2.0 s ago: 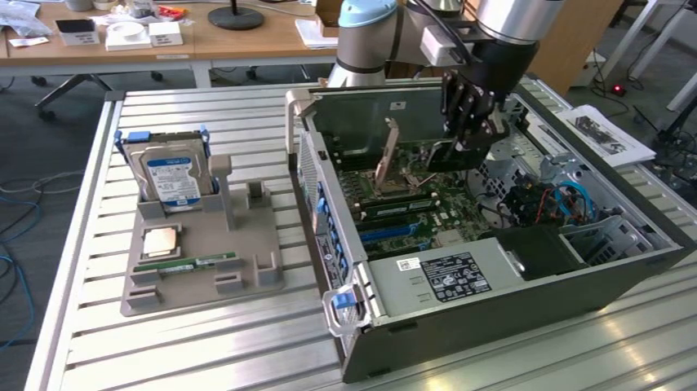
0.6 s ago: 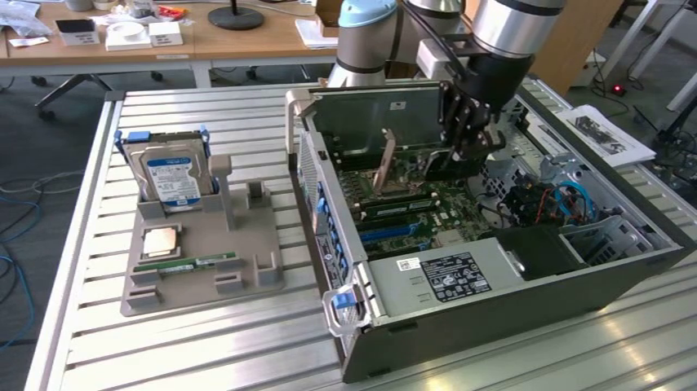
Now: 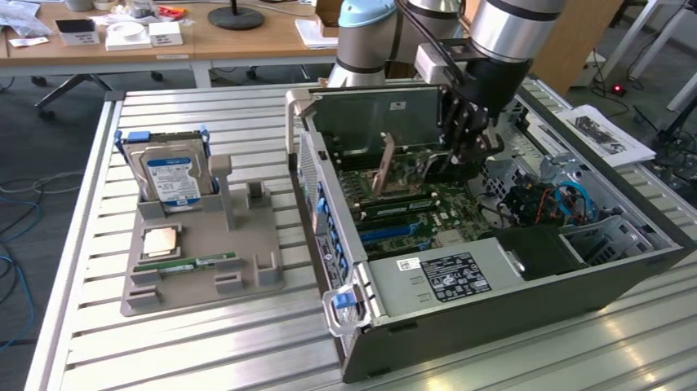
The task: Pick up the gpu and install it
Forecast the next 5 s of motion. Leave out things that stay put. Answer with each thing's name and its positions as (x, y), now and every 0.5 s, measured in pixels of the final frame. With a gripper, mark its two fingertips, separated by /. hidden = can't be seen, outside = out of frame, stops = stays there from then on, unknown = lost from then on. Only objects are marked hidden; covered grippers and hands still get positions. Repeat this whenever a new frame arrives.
graphics card with metal bracket: (427, 168) (425, 171) (424, 174) (424, 177) (423, 178) (422, 179) (421, 180) stops
gripper: (443, 161)/(448, 170) (442, 164)/(446, 173) (440, 167)/(445, 176) (439, 170)/(444, 179) (438, 171)/(443, 180) (438, 171)/(442, 180) (437, 173)/(442, 181) (436, 175)/(441, 184) stops

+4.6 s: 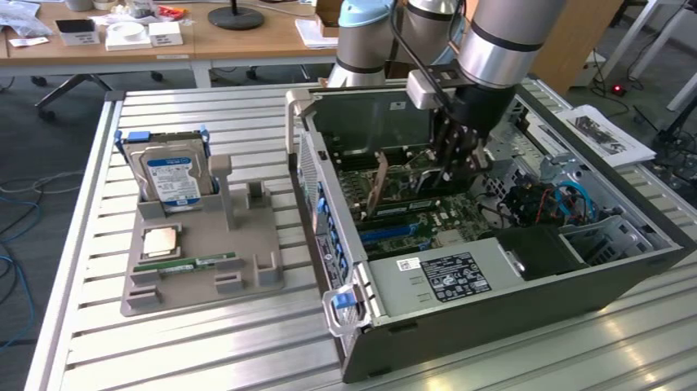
graphics card with metal bracket: (420, 184) (420, 185) (419, 186) (419, 187) (417, 187) (415, 189) (413, 191) (411, 192) stops
gripper: (436, 177)/(440, 185) (435, 179)/(439, 188) (434, 181)/(439, 189) (434, 181)/(438, 189) (431, 181)/(436, 190) (429, 183)/(433, 192) (427, 185)/(431, 194) (426, 186)/(430, 195) stops

